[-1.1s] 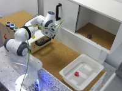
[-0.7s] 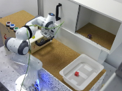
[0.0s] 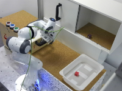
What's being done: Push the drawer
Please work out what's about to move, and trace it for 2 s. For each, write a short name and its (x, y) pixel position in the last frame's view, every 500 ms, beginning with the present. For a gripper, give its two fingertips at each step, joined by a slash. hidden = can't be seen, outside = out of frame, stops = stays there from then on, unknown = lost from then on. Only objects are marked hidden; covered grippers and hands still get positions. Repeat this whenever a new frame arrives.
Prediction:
gripper: (50, 42)/(44, 38) (49, 42)/(45, 38) (49, 43)/(46, 40) (48, 42)/(47, 41) (47, 41)/(46, 40)

